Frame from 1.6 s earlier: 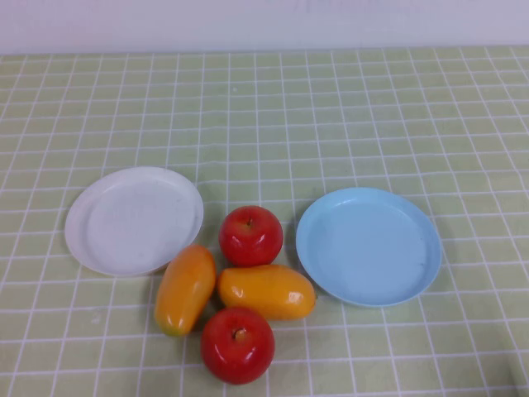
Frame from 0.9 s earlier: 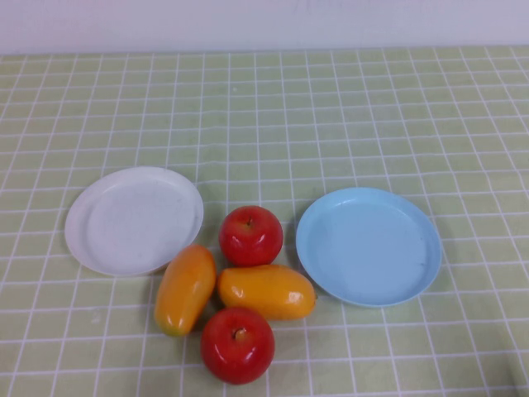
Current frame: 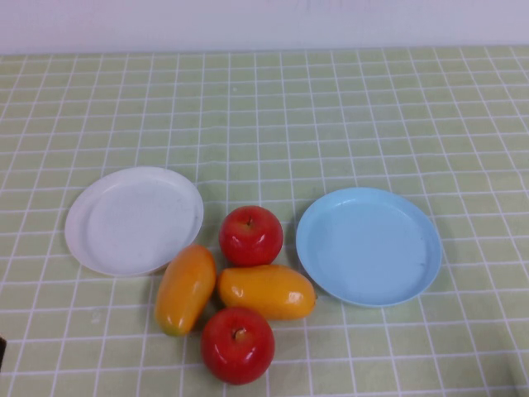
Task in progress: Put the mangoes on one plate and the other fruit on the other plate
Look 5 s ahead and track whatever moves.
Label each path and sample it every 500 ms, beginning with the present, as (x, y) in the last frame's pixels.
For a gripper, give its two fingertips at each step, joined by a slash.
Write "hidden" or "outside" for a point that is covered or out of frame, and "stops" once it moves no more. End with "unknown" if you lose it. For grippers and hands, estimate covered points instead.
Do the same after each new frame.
red apple: (237, 345) (237, 345) (237, 345) (237, 345) (237, 345) (237, 345) (237, 345) (239, 340) (240, 335) (215, 289) (141, 223)
left gripper: outside outside outside (187, 344)/(147, 308) (205, 349)/(161, 310) (236, 358)/(184, 314) (266, 366)/(207, 318) (267, 360)/(210, 314) (269, 353)/(212, 310) (242, 304)/(187, 265) (168, 232)/(115, 200)

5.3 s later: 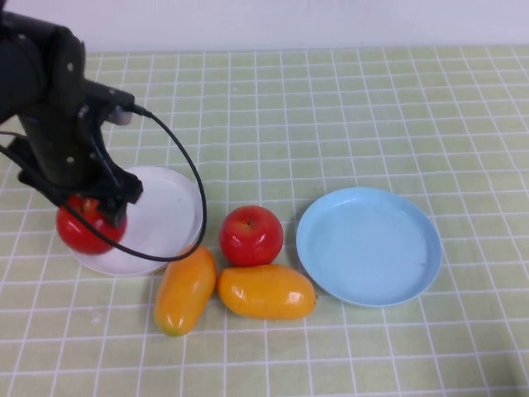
red apple: (91, 222) (108, 234) (94, 227) (90, 214) (89, 215) (86, 222) (88, 211) (89, 206) stops
red apple: (250, 237) (250, 237) (250, 237) (250, 237) (250, 237) (250, 237) (252, 237) (246, 220) (226, 209) (198, 202) (169, 196)
left gripper: (118, 225)/(64, 201) (131, 231)/(76, 207) (185, 194)/(127, 171) (241, 215)/(186, 185) (272, 250)/(226, 214) (272, 243)/(228, 213) (273, 250)/(230, 217) (266, 232)/(224, 201) (242, 213)/(203, 187) (207, 194)/(172, 176) (171, 175)/(141, 164)

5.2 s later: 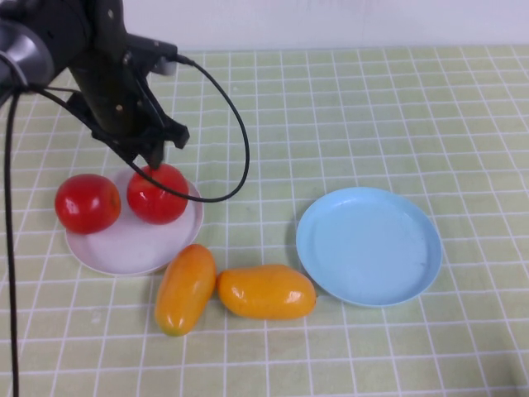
left gripper: (157, 167)/(128, 160) (104, 165)/(52, 171) outside outside outside outside outside outside outside outside outside

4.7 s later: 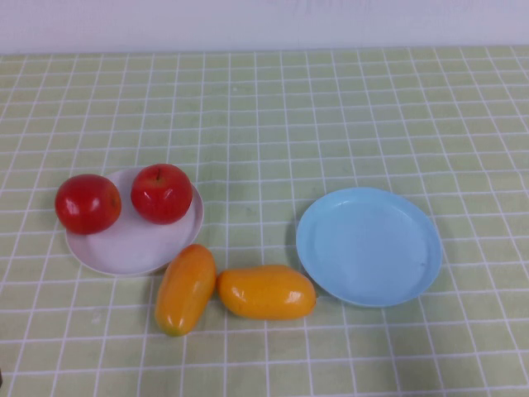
orange mango: (266, 292) (266, 292) (266, 292) (266, 292) (264, 287) (264, 287) (260, 257) (330, 226) (351, 244) (350, 250) (349, 250)
right gripper: outside (498, 299)/(498, 281) (347, 296)/(354, 274) (288, 289)/(308, 236) (269, 292)/(289, 246) (268, 318)/(281, 264) (253, 287)/(273, 239) (311, 251)/(352, 220) (329, 261)/(380, 240) (288, 253)/(349, 236) (210, 271)/(270, 256)

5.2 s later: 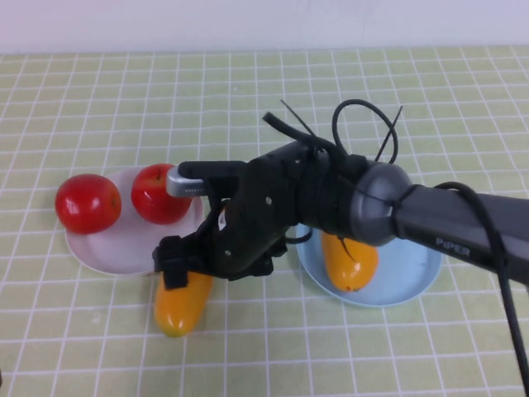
orange mango: (349, 250) (349, 250) (349, 250) (349, 250) (344, 249) (332, 247) (327, 246) stops
orange mango with green tip: (184, 290) (200, 280) (271, 247) (341, 213) (390, 215) (393, 237) (406, 248) (415, 251) stops
right gripper: (172, 286)/(229, 273) (171, 293)/(226, 280) (244, 259)/(297, 245) (316, 225)/(368, 211) (363, 225)/(417, 215) (365, 240)/(424, 234) (385, 242)/(441, 246) (412, 244)/(455, 259) outside outside outside

